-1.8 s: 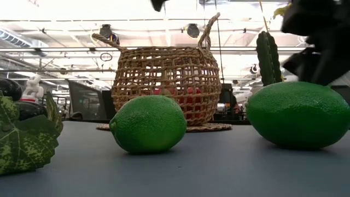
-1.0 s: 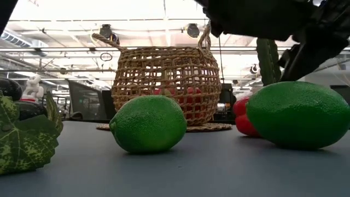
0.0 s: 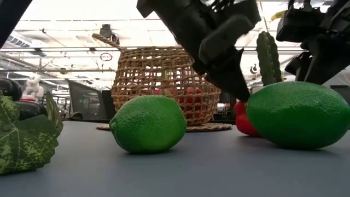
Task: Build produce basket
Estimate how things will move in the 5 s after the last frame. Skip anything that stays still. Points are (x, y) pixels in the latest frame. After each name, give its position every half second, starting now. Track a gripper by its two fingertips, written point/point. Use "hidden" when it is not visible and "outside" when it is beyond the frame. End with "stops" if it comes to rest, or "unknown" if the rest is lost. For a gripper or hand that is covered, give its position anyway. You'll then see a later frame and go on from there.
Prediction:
red bell pepper: (256, 115) (255, 115) (255, 115) (257, 115) (257, 115) (252, 115) (249, 115) stops
robot's left gripper: (248, 101)/(249, 101) (236, 93)/(237, 93) (259, 88)/(260, 88) (244, 103)/(245, 104) (242, 83)/(243, 83) (265, 77)/(270, 77) (252, 87)/(260, 87) (241, 94)/(249, 96) (237, 115)/(245, 116) (239, 119)/(249, 120) (240, 118)/(253, 117)
robot's right gripper: (305, 95)/(298, 99) (315, 95)/(307, 101) (306, 107)/(298, 112) (309, 114)/(300, 118) (308, 118)/(300, 121) (277, 114)/(274, 116) (284, 101)/(278, 107) (294, 112)/(288, 115) stops

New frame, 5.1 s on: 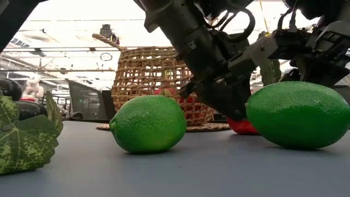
red bell pepper: (248, 114) (248, 114) (244, 112) (253, 77) (235, 30) (187, 2) (167, 17) (147, 33) (147, 55) (149, 73) (149, 82)
robot's left gripper: (239, 118)/(253, 117) (242, 117)/(250, 116) (244, 113)/(247, 113) (251, 74)/(253, 73) (227, 20)/(228, 17) outside outside (140, 22)/(141, 21) (141, 45)/(141, 44) (144, 62)/(145, 61) (142, 64)/(143, 61)
robot's right gripper: (295, 112)/(289, 116) (295, 112)/(289, 116) (317, 111)/(308, 116) (319, 94)/(309, 100) (315, 94)/(306, 100) (311, 94)/(302, 99) (309, 92)/(300, 97) stops

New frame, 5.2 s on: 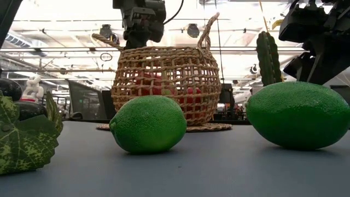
red bell pepper: (149, 86) (146, 100) stops
robot's left gripper: (142, 64)/(143, 61) (146, 60)/(148, 56) (152, 27)/(153, 23) outside outside outside outside outside outside (148, 2)/outside outside
robot's right gripper: (309, 92)/(300, 97) (309, 92)/(300, 97) (308, 91)/(299, 97) (301, 90)/(293, 95) (298, 88)/(291, 93) (292, 80)/(284, 87) (297, 39)/(271, 57) outside outside/(247, 2) outside/(247, 4) outside

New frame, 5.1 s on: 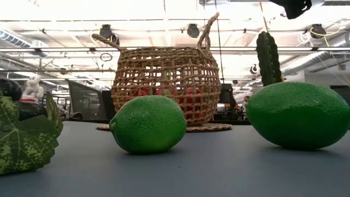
green lime: (149, 124) (149, 124) (149, 124) (149, 124) (149, 123) (155, 108) (167, 46) (163, 3) (163, 14) (164, 25) (162, 28)
robot's left gripper: outside (148, 53)/(154, 10) (146, 108)/(158, 103) (146, 127)/(157, 126) (151, 141)/(160, 151) (156, 130)/(161, 132) (171, 60)/(174, 46) (168, 3)/outside (168, 13)/(172, 5) (165, 33)/(170, 30) (156, 46)/(161, 44)

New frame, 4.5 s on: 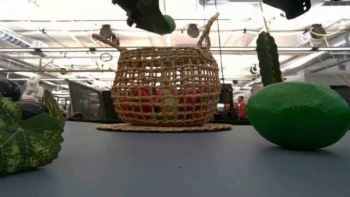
green lime: (164, 25) (162, 28) (161, 32) (159, 36) (160, 32) (162, 29) (162, 28) (156, 40) (153, 56) (153, 73) (153, 90)
robot's left gripper: (165, 33)/(170, 30) (156, 46)/(161, 44) (152, 50)/(157, 49) (160, 41)/(160, 44) (167, 30)/(160, 40) (165, 32)/(162, 38) (161, 36)/(166, 34) (156, 46)/(162, 43) (152, 61)/(158, 59) (152, 74)/(158, 74) (151, 74)/(159, 74)

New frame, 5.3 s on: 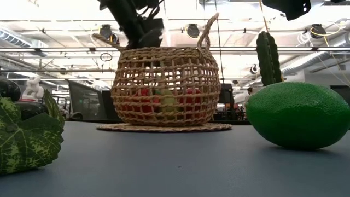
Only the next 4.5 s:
large green lime: (299, 115) (299, 115) (299, 115) (299, 115) (299, 115) (301, 115) (300, 115) (287, 87) (253, 17) (251, 5)
robot's left gripper: (153, 68)/(163, 68) (162, 32)/(173, 24) (144, 16)/(156, 5) (137, 9)/outside outside outside outside outside outside outside
robot's right gripper: outside/(266, 3) outside/(267, 5) outside/(272, 15) outside/(269, 34) (326, 51)/(265, 79) (323, 121)/(267, 124) (318, 130)/(268, 129) (310, 100)/(263, 108) (255, 2)/(232, 23) outside

